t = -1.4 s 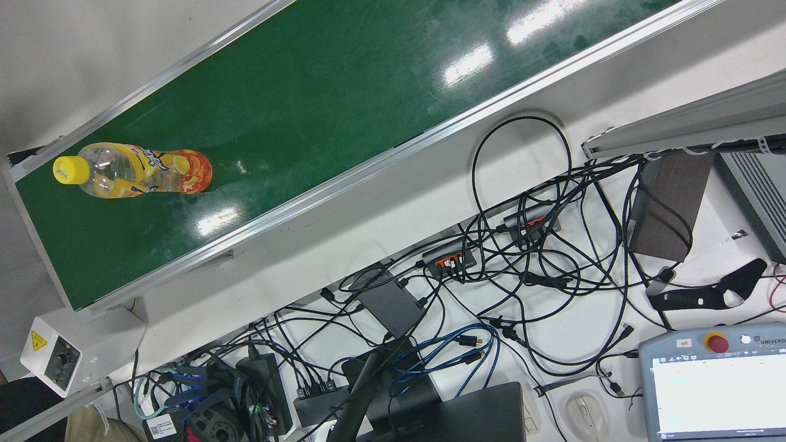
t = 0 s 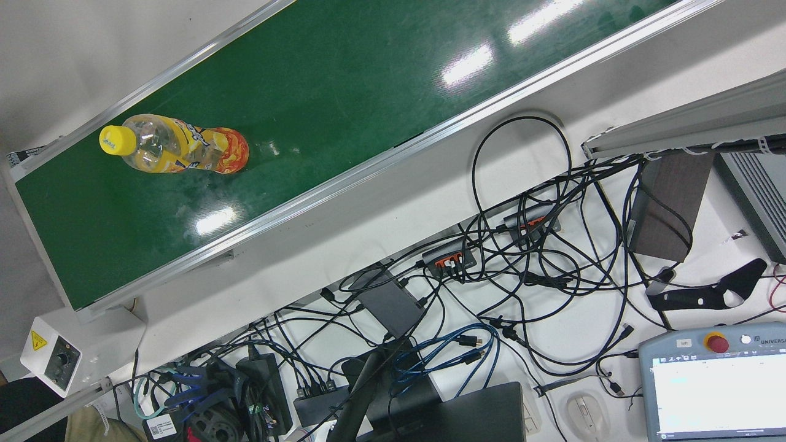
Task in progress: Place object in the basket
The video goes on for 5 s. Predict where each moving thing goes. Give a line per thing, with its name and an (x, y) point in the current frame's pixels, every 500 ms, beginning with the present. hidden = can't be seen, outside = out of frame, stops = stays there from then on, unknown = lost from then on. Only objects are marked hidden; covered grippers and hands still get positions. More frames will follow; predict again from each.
plastic drink bottle with yellow cap: (177, 145) (191, 137) (206, 128) (220, 120) (235, 110) (250, 101) (266, 91) (284, 81) (301, 72) (318, 62) (335, 53)

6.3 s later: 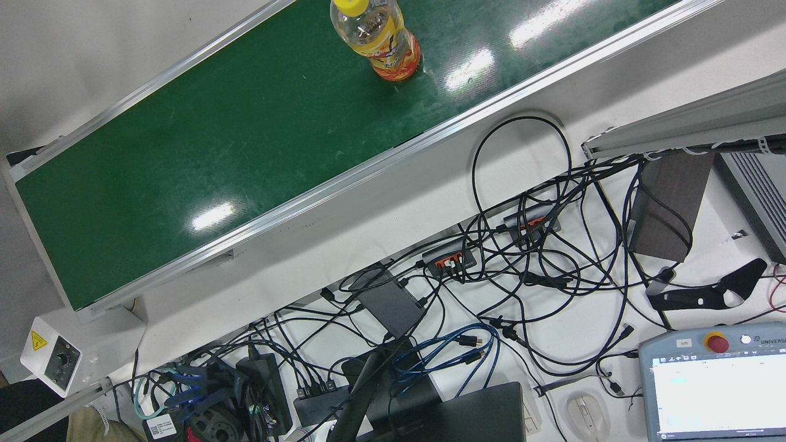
plastic drink bottle with yellow cap: (377, 33) (396, 27) (416, 21) (436, 17) (456, 14) (472, 11) (487, 9) (505, 6) (525, 2) hidden hidden

